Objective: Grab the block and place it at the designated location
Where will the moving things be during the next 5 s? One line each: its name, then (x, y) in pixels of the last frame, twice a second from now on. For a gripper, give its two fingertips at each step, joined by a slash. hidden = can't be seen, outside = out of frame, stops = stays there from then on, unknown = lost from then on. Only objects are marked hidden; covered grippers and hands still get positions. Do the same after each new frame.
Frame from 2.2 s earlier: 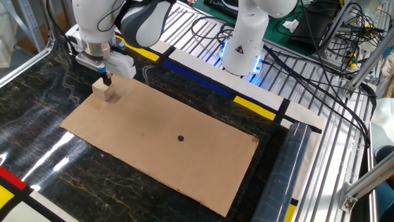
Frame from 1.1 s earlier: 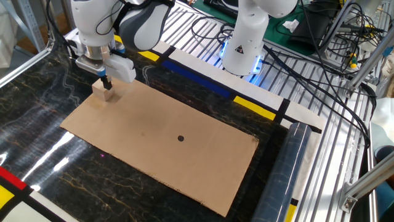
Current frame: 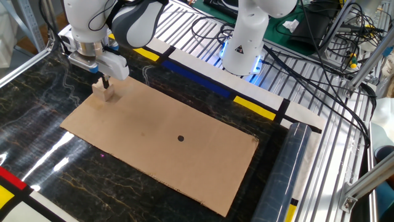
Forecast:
gripper: (103, 86)/(103, 86) (103, 86)/(103, 86) (95, 82)/(111, 89) (93, 82)/(114, 93) (93, 82)/(114, 93) (91, 82)/(112, 92) (91, 85)/(112, 96) stops

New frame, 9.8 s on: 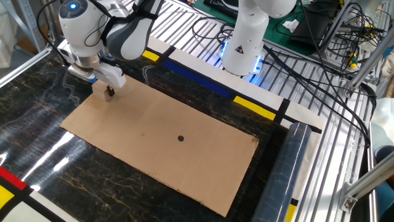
gripper: (93, 86)/(113, 95) (93, 86)/(113, 95) (95, 87)/(111, 94) (95, 87)/(107, 92) (93, 86)/(105, 91) (99, 92)/(111, 96) (98, 92)/(111, 97) (98, 93)/(111, 98) (97, 93)/(110, 98) (97, 92)/(111, 97) (105, 94)/(118, 99)

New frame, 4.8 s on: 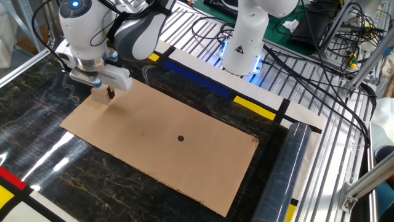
wooden block: (103, 93) (117, 98) (134, 102) (154, 107) (161, 108) (173, 110) (176, 118) (179, 124) stops
gripper: (97, 92)/(111, 97) (108, 95)/(122, 100) (128, 100)/(141, 105) (147, 105)/(160, 110) (154, 106)/(167, 111) (166, 108)/(179, 114) (174, 114)/(187, 121) (174, 119)/(187, 126) (176, 119)/(189, 126) (175, 120)/(189, 126) (175, 123)/(189, 129)

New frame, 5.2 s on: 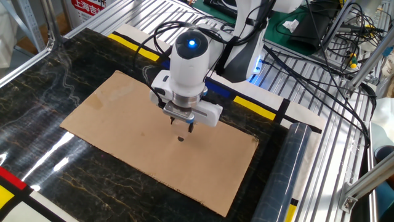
wooden block: (181, 127) (181, 128) (181, 128) (180, 129) (180, 129) (180, 130) (179, 132) (177, 135) stops
gripper: (175, 124)/(189, 130) (175, 124)/(189, 130) (175, 125)/(189, 130) (175, 126)/(189, 131) (175, 126)/(189, 132) (175, 126)/(189, 132) (175, 128)/(189, 134) (172, 131)/(185, 138) stops

